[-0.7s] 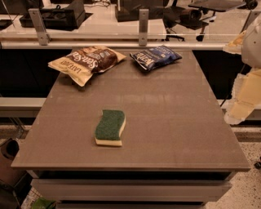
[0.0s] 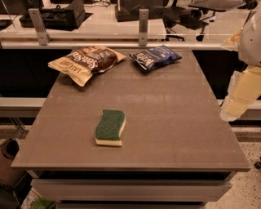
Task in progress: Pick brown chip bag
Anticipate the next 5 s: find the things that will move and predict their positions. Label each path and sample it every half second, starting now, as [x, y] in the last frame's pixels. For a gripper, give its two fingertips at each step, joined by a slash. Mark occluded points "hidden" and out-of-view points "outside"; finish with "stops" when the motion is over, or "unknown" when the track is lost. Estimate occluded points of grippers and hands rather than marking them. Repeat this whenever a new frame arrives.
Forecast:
robot gripper with yellow fingers: [226, 118]/[223, 46] [198, 107]/[197, 38] [170, 96]/[172, 29] [156, 93]/[162, 28] [148, 88]/[155, 27] [140, 82]/[145, 26] [129, 79]/[134, 29] [119, 77]/[122, 32] [108, 77]/[107, 35] [99, 78]/[92, 38] [99, 80]/[86, 41]

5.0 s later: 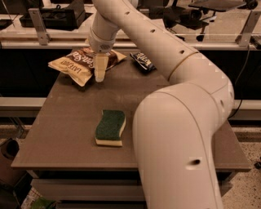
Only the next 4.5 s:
brown chip bag: [86, 63] [86, 63] [86, 62] [85, 61] [85, 60] [85, 59] [84, 58] [83, 55] [80, 46] [76, 33]
robot gripper with yellow fingers: [99, 80]/[86, 41] [98, 78]/[85, 42] [96, 74]/[84, 45] [92, 69]/[84, 49] [89, 64]/[83, 53] [88, 63]/[83, 53] [87, 60]/[83, 51] [86, 53]/[82, 45] [84, 42]/[80, 33] [82, 30]/[79, 21]

